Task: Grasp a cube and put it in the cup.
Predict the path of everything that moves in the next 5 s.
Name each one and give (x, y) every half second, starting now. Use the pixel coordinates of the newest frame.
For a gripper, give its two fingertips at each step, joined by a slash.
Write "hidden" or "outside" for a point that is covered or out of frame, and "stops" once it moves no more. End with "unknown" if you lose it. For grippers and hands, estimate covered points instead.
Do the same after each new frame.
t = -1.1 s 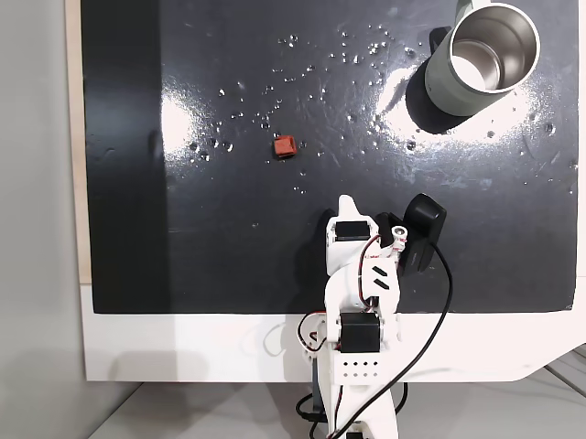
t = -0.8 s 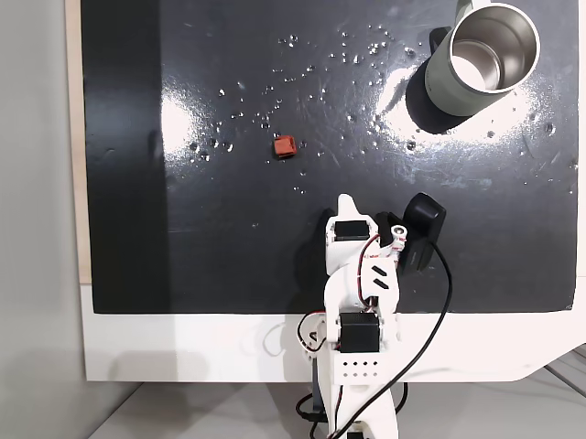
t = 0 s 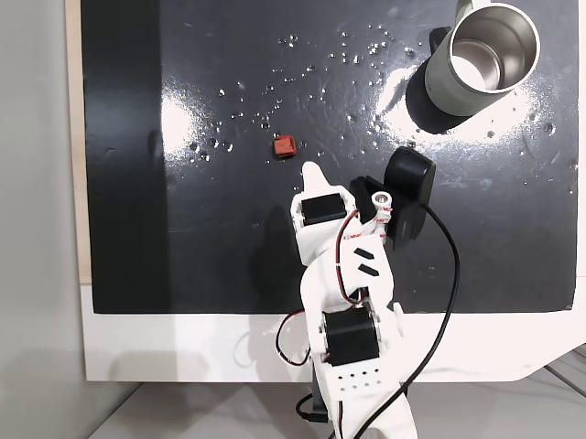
gripper: (311, 164)/(311, 163) (271, 143)/(271, 142) (257, 145)/(257, 145) (261, 149)/(261, 149) (272, 155)/(272, 155) (274, 158)/(274, 158) (282, 157)/(280, 123) (288, 158)/(286, 116) (289, 156)/(288, 118) (289, 160)/(288, 123) (286, 157)/(285, 135)

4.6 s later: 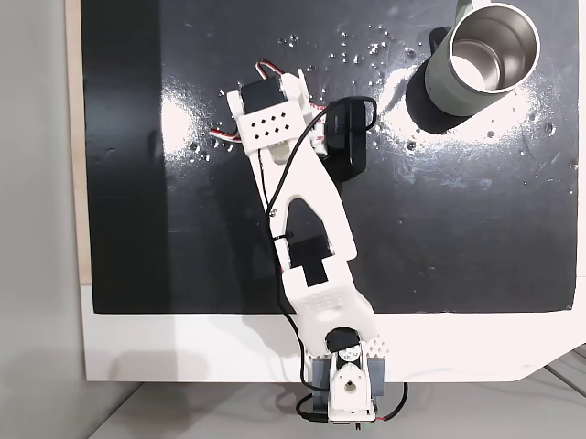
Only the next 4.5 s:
gripper: (287, 158)/(286, 122) (286, 159)/(286, 141) (287, 161)/(286, 151) (273, 135)/(272, 122) (285, 123)/(285, 109) (401, 82)/(406, 68) (497, 69)/(506, 55) (501, 54)/(508, 41) (504, 50)/(528, 8) (503, 51)/(529, 7)

